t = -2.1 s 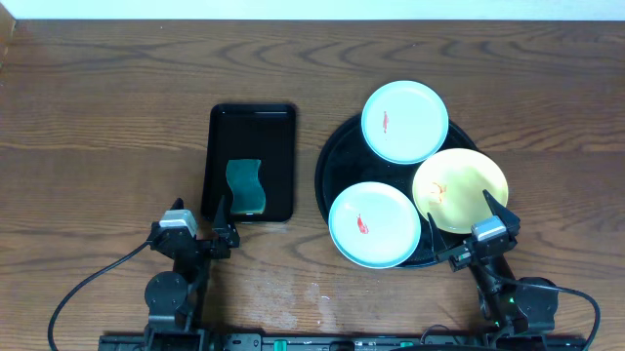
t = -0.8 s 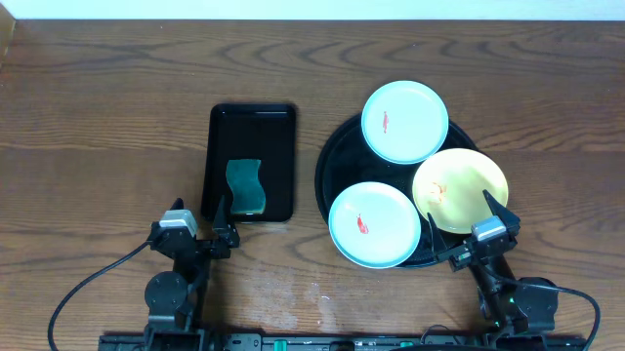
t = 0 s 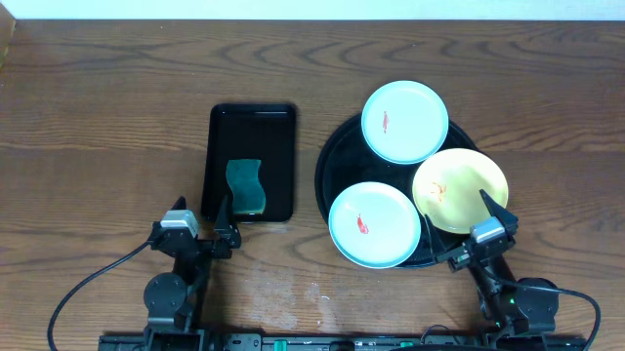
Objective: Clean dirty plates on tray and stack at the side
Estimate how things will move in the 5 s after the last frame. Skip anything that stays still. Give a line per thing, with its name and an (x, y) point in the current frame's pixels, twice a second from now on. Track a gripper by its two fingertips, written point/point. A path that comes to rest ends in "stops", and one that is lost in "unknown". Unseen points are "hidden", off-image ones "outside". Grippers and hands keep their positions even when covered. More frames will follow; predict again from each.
robot's left gripper: (183, 199)/(224, 197) (160, 175)/(208, 170) (191, 174)/(235, 165) (232, 188)/(256, 183) (246, 189)/(248, 189) (231, 180)/(253, 174) (247, 199)/(249, 198) (234, 174)/(259, 169) (244, 171)/(252, 170) (238, 170)/(262, 166) (246, 183)/(265, 180)
robot's right gripper: (427, 215)/(478, 193) (445, 173)/(504, 148) (426, 127)/(473, 113) (419, 131)/(460, 125) (420, 130)/(459, 125) (421, 131)/(459, 126) (420, 131)/(459, 126) (420, 133)/(459, 128) (420, 143)/(457, 140) (424, 150)/(458, 148) (410, 203)/(437, 202)

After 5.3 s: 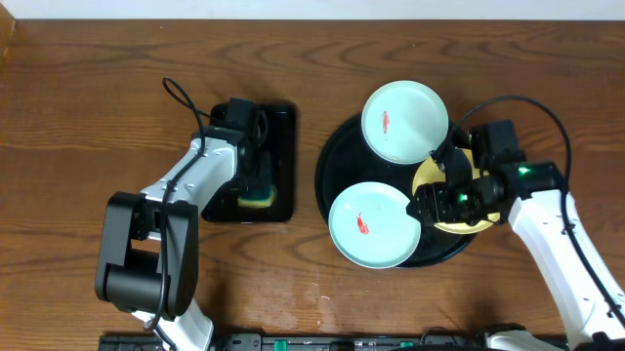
green and yellow sponge: (256, 181) (254, 180) (253, 179) (251, 178) (290, 182) (329, 186) (358, 192) (372, 200) (348, 189) (380, 192) (361, 187)
light blue plate with curved red smear: (374, 225) (371, 224) (367, 223) (364, 221) (367, 213) (370, 206) (371, 201) (371, 200) (364, 196) stops
light blue plate with straight red smear: (404, 122) (405, 122) (406, 122) (406, 122) (406, 122) (406, 122) (407, 122) (408, 122) (415, 124) stops
yellow plate: (460, 191) (460, 191) (460, 191) (460, 191) (457, 193) (454, 195) (452, 196) (451, 197) (445, 207) (451, 202) (447, 206)
robot's left gripper: (255, 181)/(257, 181) (251, 183)/(253, 183) (245, 172)/(248, 171) (248, 177)/(251, 176) (259, 176)/(262, 175) (315, 176)/(318, 176) (360, 200)/(362, 200) (367, 203)/(369, 203) (333, 187)/(336, 187) (383, 193)/(385, 193) (347, 195)/(349, 195)
robot's right gripper: (408, 211)/(435, 210) (400, 225)/(419, 224) (410, 229)/(427, 230) (406, 217)/(406, 217) (419, 199)/(419, 199) (412, 202)/(412, 202) stops

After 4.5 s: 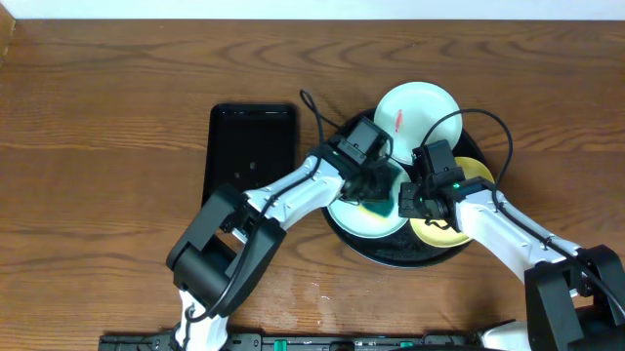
green and yellow sponge: (380, 192) (361, 187) (343, 182) (303, 166) (256, 179) stops
light blue plate with curved red smear: (369, 197) (364, 196) (359, 195) (358, 200) (362, 201) (360, 200) (359, 199) (361, 182) (359, 148) (314, 131) (268, 114)
light blue plate with straight red smear: (418, 123) (416, 124) (414, 125) (405, 124) stops
robot's left gripper: (383, 193)/(385, 193) (347, 195)/(349, 195) (317, 177)/(320, 178) (285, 158)/(287, 158) (244, 172)/(260, 169) (236, 160)/(271, 151) (235, 164)/(270, 155) (233, 169)/(269, 160) (217, 172)/(259, 163) (204, 183)/(248, 174) (202, 187)/(247, 178)
robot's right gripper: (410, 202)/(410, 202) (409, 203)/(409, 203) (401, 202)/(401, 202) (404, 203)/(404, 203) (407, 192)/(407, 192) (408, 171)/(408, 171) (391, 200)/(401, 199) (401, 192)/(401, 192) (410, 126)/(410, 126) (317, 101)/(317, 101) (294, 88)/(294, 88)

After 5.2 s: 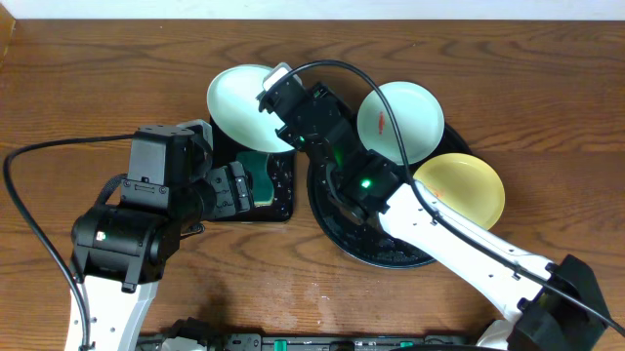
light blue plate with curved red smear: (253, 108) (253, 107) (251, 107) (315, 108) (383, 108) (451, 108) (504, 141) (556, 177) stops
robot's right gripper: (297, 82)/(297, 82) (296, 79)/(296, 79) (289, 80)/(289, 80) (298, 79)/(298, 79) (347, 117)/(347, 117) (503, 122)/(503, 122) outside (589, 202)/(601, 220) (538, 162)/(556, 176) (500, 201)/(516, 207) (503, 210)/(503, 210)

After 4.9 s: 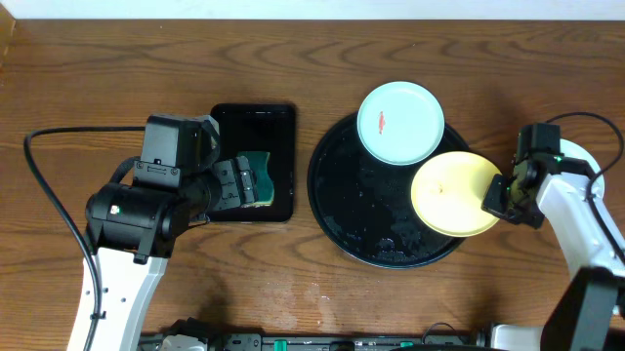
yellow plate: (458, 194) (403, 176) (379, 196) (376, 202) stops
robot's left gripper: (207, 185)/(251, 176) (207, 183)/(251, 174) (207, 183)/(251, 174) (217, 175)/(258, 166) (242, 183)/(268, 177) (247, 184)/(262, 180) (238, 167)/(264, 161) (242, 174)/(262, 169) (233, 187)/(257, 182) (253, 193)/(256, 192) (242, 193)/(258, 190)
robot's right gripper: (502, 212)/(502, 212) (454, 172)/(454, 172) (413, 200)/(427, 203) (418, 177)/(434, 176) (417, 179)/(433, 178) stops

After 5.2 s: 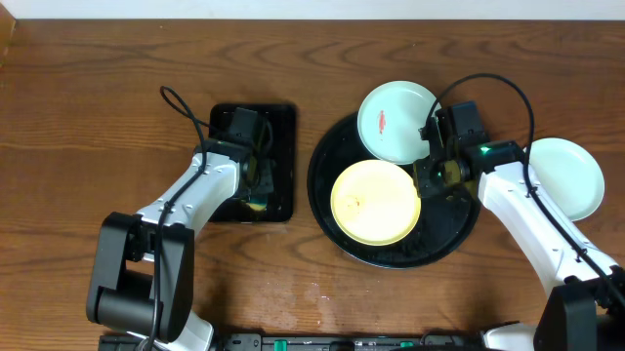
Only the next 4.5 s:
green and yellow sponge: (257, 186) (261, 169) (299, 165) (345, 181) (357, 192) (350, 195) (357, 183) (385, 197) (371, 197) (336, 181)
light blue plate with straight red smear: (401, 123) (401, 123) (400, 123) (399, 122) (400, 122) (404, 123) (418, 123) (411, 122) (413, 122) (418, 123)
robot's left gripper: (251, 187)/(253, 187) (254, 170)/(256, 170) (304, 164)/(306, 164) (343, 180)/(346, 180) (372, 210)/(374, 210) (328, 200)/(331, 199) (353, 188)/(355, 188) (387, 206)/(390, 206) (352, 210)/(355, 210) (328, 183)/(331, 183)
robot's right gripper: (416, 181)/(434, 180) (415, 201)/(427, 200) (414, 200)/(416, 199) stops

